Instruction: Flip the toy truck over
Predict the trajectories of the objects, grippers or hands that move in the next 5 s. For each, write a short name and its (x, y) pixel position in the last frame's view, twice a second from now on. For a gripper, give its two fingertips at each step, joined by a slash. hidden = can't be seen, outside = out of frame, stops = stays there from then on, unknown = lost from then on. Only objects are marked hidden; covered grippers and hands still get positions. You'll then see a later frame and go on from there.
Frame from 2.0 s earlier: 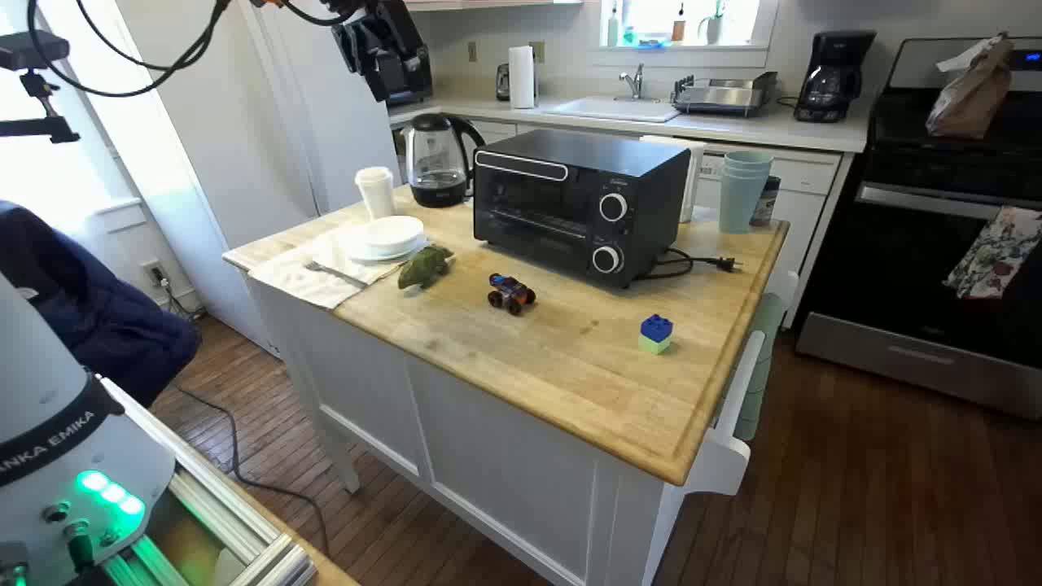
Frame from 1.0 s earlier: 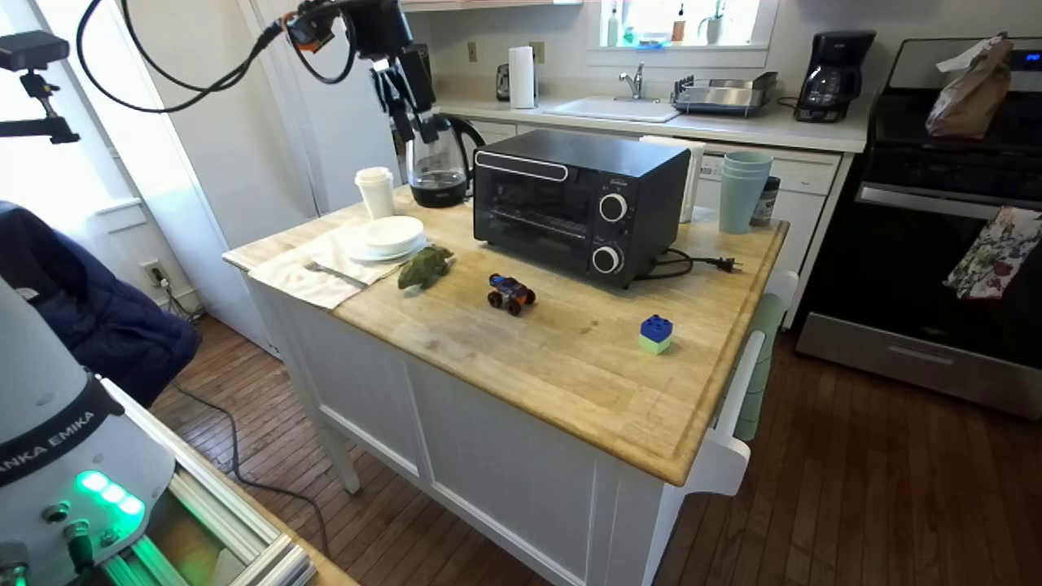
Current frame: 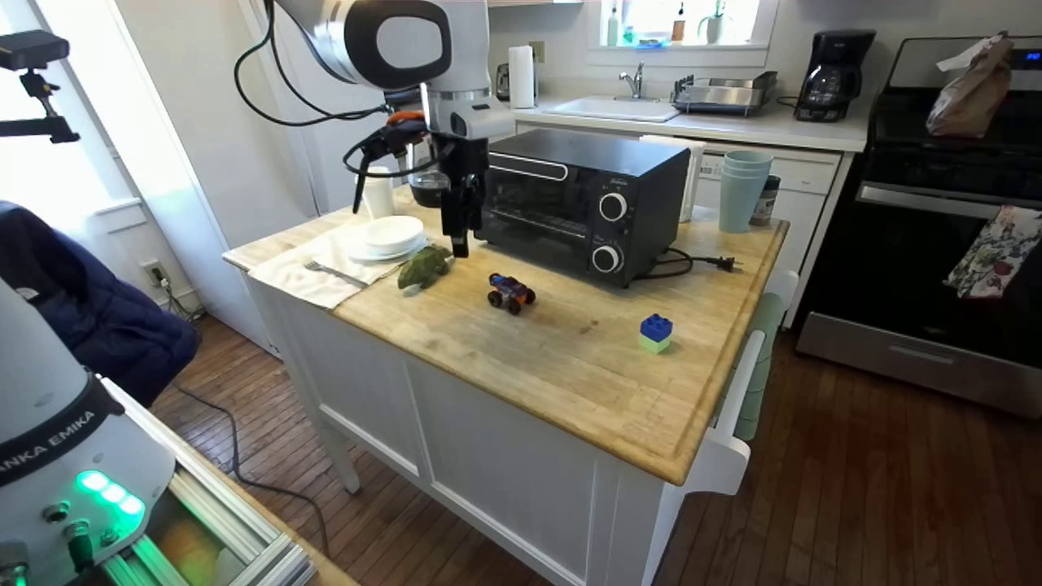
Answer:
blue and orange toy truck: (511, 293) (511, 293) (511, 293) (511, 293) (511, 293) (511, 293) (511, 293) (509, 291) (509, 288) (520, 288) (550, 293)
gripper: (463, 256)/(476, 231) (461, 258)/(476, 233) (476, 277)/(496, 251) (489, 289)/(517, 265) (506, 300)/(535, 275) (509, 313)/(538, 289) (505, 314)/(532, 294) (511, 311)/(529, 298) (511, 301)/(528, 287) (519, 290)/(534, 276) (545, 289)/(557, 274)

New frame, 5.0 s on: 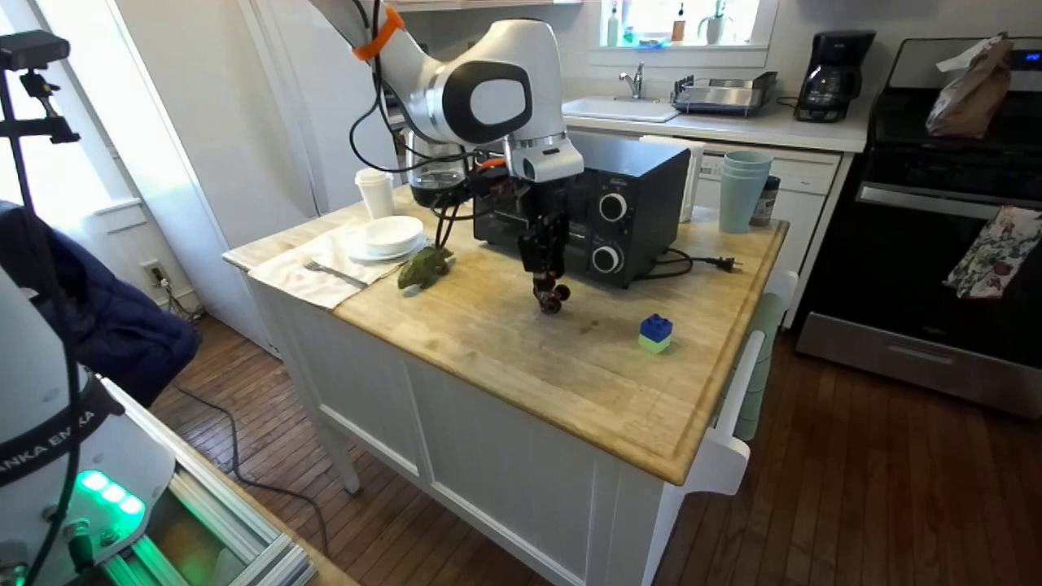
blue and orange toy truck: (550, 293) (559, 298) (552, 296) (520, 292) (508, 288) stops
gripper: (545, 289)/(557, 274) (555, 291)/(566, 277) (539, 292)/(550, 278) (498, 301)/(513, 287) (487, 291)/(504, 277) (483, 283)/(507, 262) (490, 268)/(513, 242) (498, 255)/(506, 229) (508, 245)/(499, 222) (514, 237)/(501, 214) (519, 230)/(505, 208)

